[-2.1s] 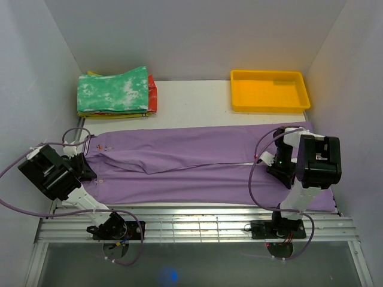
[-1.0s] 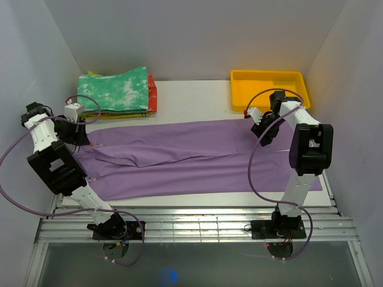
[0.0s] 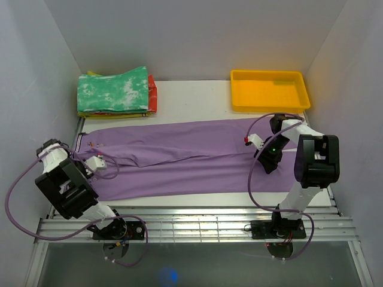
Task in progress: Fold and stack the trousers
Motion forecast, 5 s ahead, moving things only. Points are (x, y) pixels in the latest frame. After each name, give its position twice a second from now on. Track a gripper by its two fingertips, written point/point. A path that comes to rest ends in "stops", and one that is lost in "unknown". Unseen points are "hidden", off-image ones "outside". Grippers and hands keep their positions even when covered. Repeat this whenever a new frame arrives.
purple trousers: (196, 158) (196, 158) (196, 158) (196, 158) (198, 156) (201, 151) (202, 151) (202, 152) (202, 152) (202, 159) (202, 165)
robot's left gripper: (80, 185)/(81, 187) (82, 164)/(85, 176) (82, 188)/(85, 204) (78, 192)/(79, 198) (75, 172)/(75, 172) (89, 173)/(88, 177) (83, 150)/(87, 165) (92, 129)/(101, 135) (105, 147)/(110, 150) (105, 157)/(109, 160) (73, 108)/(85, 119)
robot's right gripper: (267, 173)/(270, 166) (269, 172)/(271, 165) (269, 172)/(272, 165) (270, 172)/(273, 165) (272, 171)/(275, 166) (274, 171)/(276, 165) (275, 171)/(277, 166) (271, 163)/(274, 158) (262, 138)/(265, 135) (269, 151)/(270, 150) (281, 136)/(290, 122)

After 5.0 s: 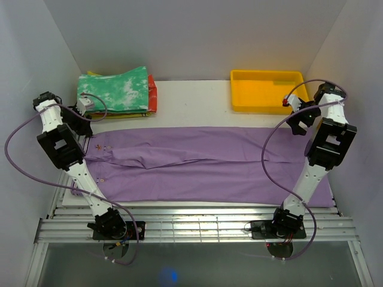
robot's left gripper: (86, 125)/(92, 133) (95, 140)/(95, 141) (95, 142)/(95, 142) (95, 142)/(95, 142) (95, 142)/(95, 142) (95, 142)/(95, 142) (94, 141)/(94, 141) (87, 129)/(87, 129) (74, 117)/(74, 117) (84, 168)/(84, 168) (49, 154)/(67, 165)
robot's right gripper: (293, 134)/(299, 119) (298, 131)/(304, 116) (301, 137)/(304, 123) (295, 146)/(296, 134) (296, 146)/(297, 132) (294, 142)/(296, 128) (294, 136)/(294, 136) (307, 116)/(307, 116) (319, 125)/(319, 125) (305, 189)/(309, 184) (333, 182)/(350, 168)

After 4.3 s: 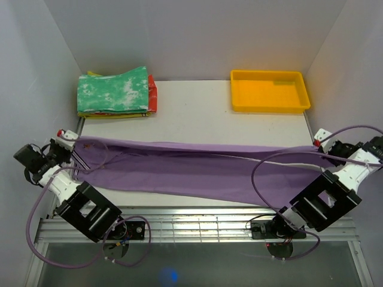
purple trousers: (200, 170) (200, 171) (200, 171) (198, 169) (193, 164) stops
robot's left gripper: (73, 141)/(73, 141) (59, 161)/(75, 171) (72, 150)/(86, 161) (93, 169)/(99, 170) (73, 142)/(90, 148) (111, 136)/(125, 150) (116, 145)/(130, 158) (115, 147)/(130, 160) (116, 149)/(130, 162) (120, 155)/(132, 169) (121, 166)/(130, 172)
robot's right gripper: (322, 150)/(322, 150) (317, 192)/(331, 179) (307, 190)/(320, 174) (295, 192)/(302, 181) (301, 161)/(314, 149) (305, 172)/(319, 174) (298, 160)/(313, 169) (299, 163)/(314, 171) (319, 167)/(319, 167) (308, 166)/(325, 156) (296, 171)/(299, 158)

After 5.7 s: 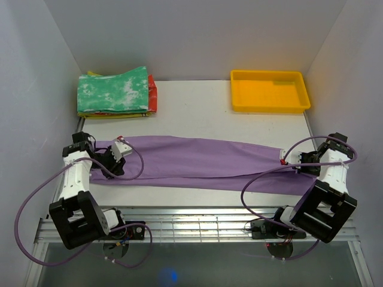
robot's left gripper: (121, 166)/(124, 173) (119, 169)/(120, 178) (123, 173)/(123, 181) (123, 175)/(123, 175) (121, 174)/(121, 174) (121, 187)/(121, 187) (112, 170)/(112, 170) (113, 185)/(113, 186) (113, 158)/(117, 173) (150, 168)/(151, 180) (146, 176)/(145, 183)
robot's right gripper: (304, 169)/(304, 169) (304, 170)/(304, 169) (304, 170)/(304, 170) (304, 171)/(304, 171) (310, 172)/(310, 172) (304, 190)/(305, 187) (312, 176)/(312, 176) (312, 177)/(314, 170) (292, 187)/(295, 180) (274, 193)/(274, 184) (274, 193)/(274, 186)

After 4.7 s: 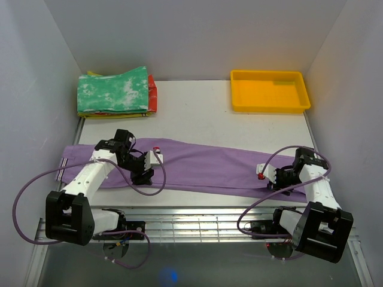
purple trousers: (189, 167) (189, 167) (189, 167) (188, 168) (188, 169) (187, 170) (187, 170) (189, 170) (193, 167) (196, 163) (196, 163)
robot's left gripper: (152, 173)/(152, 184) (145, 176)/(144, 184) (144, 178)/(144, 178) (143, 178)/(143, 178) (142, 186)/(142, 186) (143, 163)/(144, 184) (145, 152)/(154, 168) (144, 152)/(157, 163) (131, 142)/(147, 149) (88, 158)/(106, 157) (80, 178)/(95, 173)
robot's right gripper: (274, 192)/(274, 183) (274, 193)/(274, 187) (275, 187)/(275, 187) (278, 183)/(278, 183) (278, 192)/(278, 192) (290, 177)/(293, 162) (296, 181)/(302, 174) (290, 194)/(296, 190) (303, 166)/(310, 160) (245, 155)/(248, 147) (242, 171)/(245, 166)

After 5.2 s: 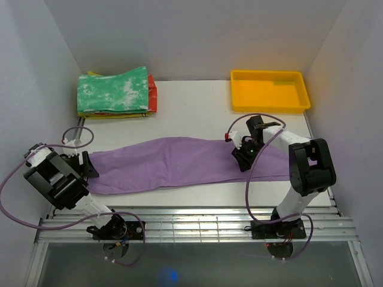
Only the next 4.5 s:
robot's left gripper: (86, 178)/(98, 174) (88, 158)/(88, 158) (93, 165)/(93, 165) (70, 149)/(85, 150) (127, 165)/(131, 174) (136, 175)/(138, 183) (137, 179)/(137, 179) (135, 178)/(135, 178) (136, 158)/(143, 176) (106, 111)/(118, 115)
robot's right gripper: (242, 171)/(245, 166) (243, 169)/(245, 166) (244, 170)/(246, 167) (249, 170)/(250, 164) (241, 165)/(243, 160) (240, 172)/(242, 167) (240, 172)/(242, 167) (241, 171)/(243, 167) (224, 137)/(231, 123) (202, 133)/(208, 122)

